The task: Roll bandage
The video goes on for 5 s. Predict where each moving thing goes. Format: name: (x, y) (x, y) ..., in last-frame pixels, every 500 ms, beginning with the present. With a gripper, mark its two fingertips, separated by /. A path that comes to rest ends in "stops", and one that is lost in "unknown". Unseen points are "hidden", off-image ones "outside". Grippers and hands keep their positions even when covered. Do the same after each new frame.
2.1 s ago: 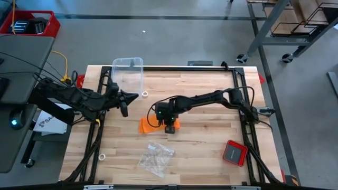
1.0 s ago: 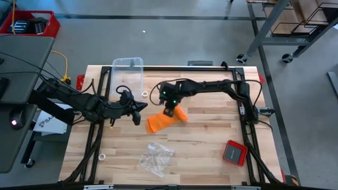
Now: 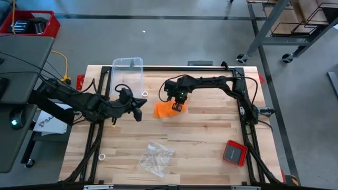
robot's left gripper: (147, 100)/(147, 100) (147, 102)/(147, 102) (147, 99)/(147, 99) (147, 99)/(147, 99) (150, 103)/(150, 103) (162, 111)/(162, 111) (159, 112)/(159, 112) (153, 119)/(153, 119) (152, 119)/(152, 119) (158, 117)/(158, 117) (155, 118)/(155, 118)
robot's right gripper: (179, 102)/(179, 102) (169, 108)/(169, 107) (169, 109)/(169, 109) (174, 115)/(174, 115) (175, 108)/(175, 108) (174, 115)/(174, 115) (174, 110)/(174, 110) (180, 108)/(180, 108) (183, 109)/(183, 109) stops

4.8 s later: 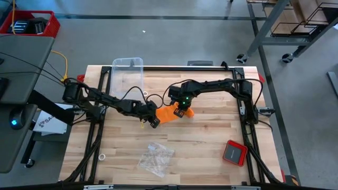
orange bandage: (172, 112) (174, 113) (173, 112) (173, 111) (173, 111) (171, 111) (165, 113) (164, 113) (164, 114) (162, 115) (159, 118)
robot's left gripper: (156, 117)/(156, 117) (151, 118)/(151, 118) (149, 116)/(149, 116) (149, 116)/(149, 116) (148, 117)/(148, 117) (148, 117)/(148, 117) (145, 121)/(145, 121) (145, 123)/(145, 123) stops
robot's right gripper: (183, 110)/(183, 110) (187, 110)/(187, 110) (187, 112)/(187, 112) (187, 104)/(187, 104) (197, 113)/(197, 113) (190, 117)/(190, 117) (182, 114)/(182, 114) (186, 118)/(186, 118) (182, 119)/(182, 119) (174, 117)/(174, 117) (162, 122)/(162, 122)

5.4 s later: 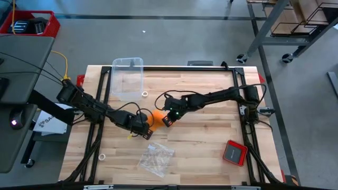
orange bandage: (157, 120) (157, 120) (156, 120) (153, 119) (153, 119) (153, 119) (153, 120) (153, 120) (154, 121) (152, 124) (151, 126)
robot's left gripper: (145, 131)/(145, 131) (145, 132)/(145, 132) (145, 132)/(145, 132) (145, 134)/(145, 134) (141, 135)/(141, 135) (143, 131)/(143, 131) (142, 134)/(142, 134) (136, 136)/(136, 136) (147, 132)/(147, 132) (144, 139)/(144, 139) (148, 141)/(148, 141)
robot's right gripper: (168, 120)/(168, 120) (177, 127)/(177, 127) (169, 127)/(169, 127) (163, 129)/(163, 129) (166, 126)/(166, 126) (171, 122)/(171, 122) (172, 121)/(172, 121) (175, 122)/(175, 122) (175, 123)/(175, 123) (172, 124)/(172, 124) (169, 124)/(169, 124)

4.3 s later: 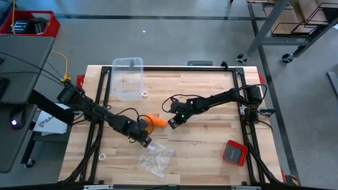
orange bandage: (153, 123) (151, 125) (150, 127) (149, 125) (148, 122) stops
robot's left gripper: (144, 138)/(144, 138) (147, 140)/(147, 140) (149, 131)/(149, 131) (140, 108)/(140, 108) (132, 90)/(132, 90) (130, 89)/(130, 89) (130, 89)/(130, 89) (133, 97)/(133, 97) (135, 116)/(135, 116) (140, 122)/(140, 122) (138, 132)/(138, 132)
robot's right gripper: (175, 123)/(175, 123) (170, 125)/(170, 125) (166, 119)/(166, 119) (151, 125)/(151, 125) (145, 125)/(145, 125) (150, 112)/(150, 112) (153, 111)/(153, 111) (159, 99)/(159, 99) (167, 121)/(167, 121) (166, 125)/(166, 125) (165, 128)/(165, 128)

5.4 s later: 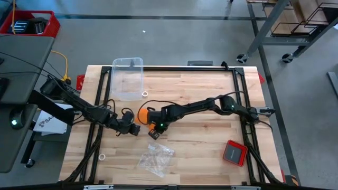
orange bandage: (147, 119) (146, 116) (146, 108) (148, 107) (148, 106) (149, 107) (158, 114) (173, 124) (178, 128) (177, 128) (174, 127)
robot's left gripper: (139, 131)/(139, 131) (140, 126)/(140, 126) (136, 122)/(136, 122) (138, 120)/(138, 120) (140, 115)/(140, 115) (143, 115)/(143, 115) (143, 116)/(143, 116) (143, 114)/(143, 114) (147, 122)/(147, 122) (153, 127)/(153, 127) (152, 129)/(152, 129)
robot's right gripper: (158, 132)/(158, 132) (151, 131)/(151, 131) (146, 113)/(146, 113) (144, 101)/(144, 101) (148, 103)/(148, 103) (143, 104)/(143, 104) (156, 114)/(156, 114) (175, 129)/(175, 129) (192, 127)/(192, 127) (190, 132)/(190, 132) (179, 130)/(179, 130)

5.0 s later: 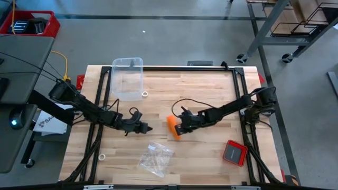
orange bandage: (174, 127) (169, 127) (165, 127) (164, 128) (167, 128) (178, 121) (193, 107) (199, 102) (200, 100) (195, 100) (171, 90)
robot's left gripper: (152, 129)/(152, 129) (153, 131)/(153, 131) (150, 118)/(150, 118) (146, 113)/(146, 113) (144, 124)/(144, 124) (152, 135)/(152, 135) (163, 139)/(161, 143) (161, 144)/(159, 150) (159, 148)/(159, 149) (161, 121)/(161, 121) (169, 101)/(169, 101)
robot's right gripper: (179, 130)/(179, 130) (161, 129)/(161, 129) (165, 125)/(165, 125) (161, 126)/(166, 121) (162, 128)/(168, 124) (174, 122)/(175, 121) (188, 108)/(189, 107) (193, 101)/(194, 100) (195, 99)/(195, 97) (193, 103)/(194, 101) (166, 92)/(166, 91)

